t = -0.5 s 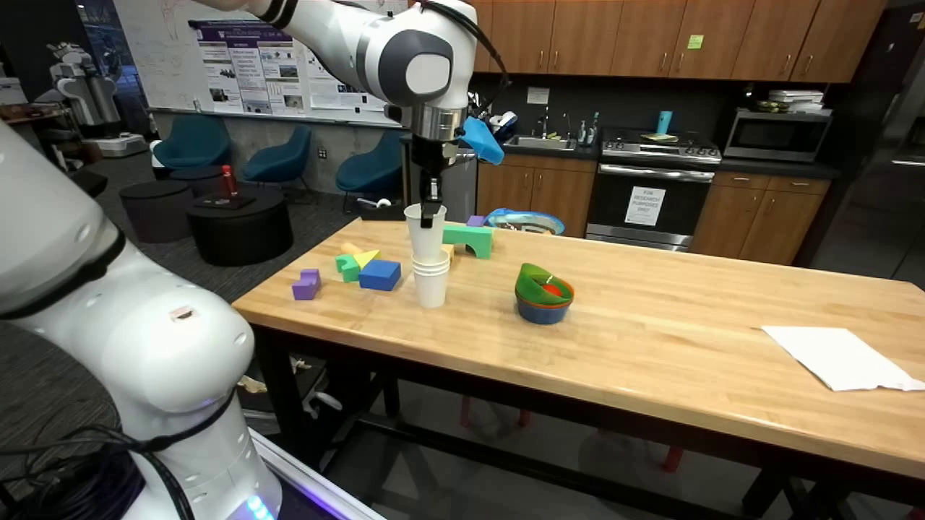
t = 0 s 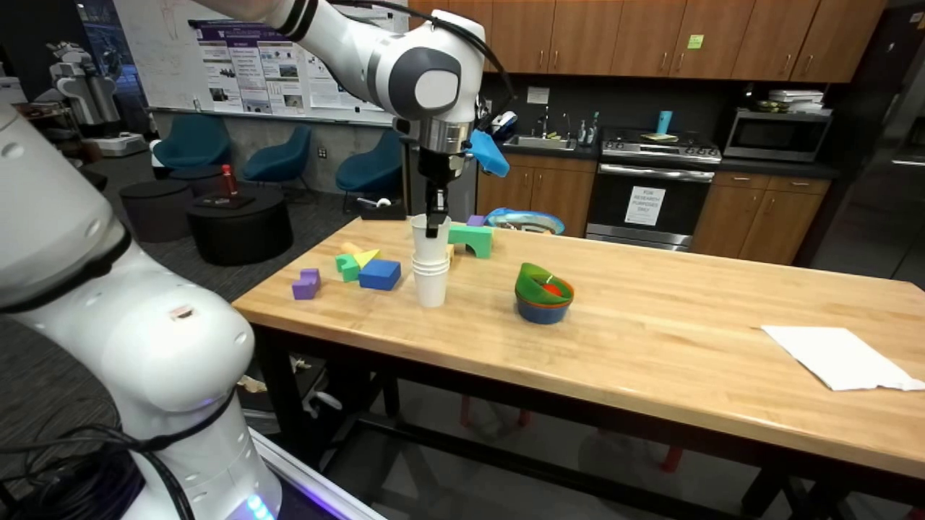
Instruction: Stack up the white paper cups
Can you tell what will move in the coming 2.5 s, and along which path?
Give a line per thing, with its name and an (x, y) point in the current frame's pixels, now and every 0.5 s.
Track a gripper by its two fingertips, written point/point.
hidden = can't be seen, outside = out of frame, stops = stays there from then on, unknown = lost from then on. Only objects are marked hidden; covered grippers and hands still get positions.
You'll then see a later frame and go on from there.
white paper cup: (429, 241) (431, 267) stops
gripper: (431, 237)/(431, 238) (432, 237)/(435, 250) (434, 218)/(439, 242) (446, 199)/(442, 225) (452, 194)/(437, 219) unknown

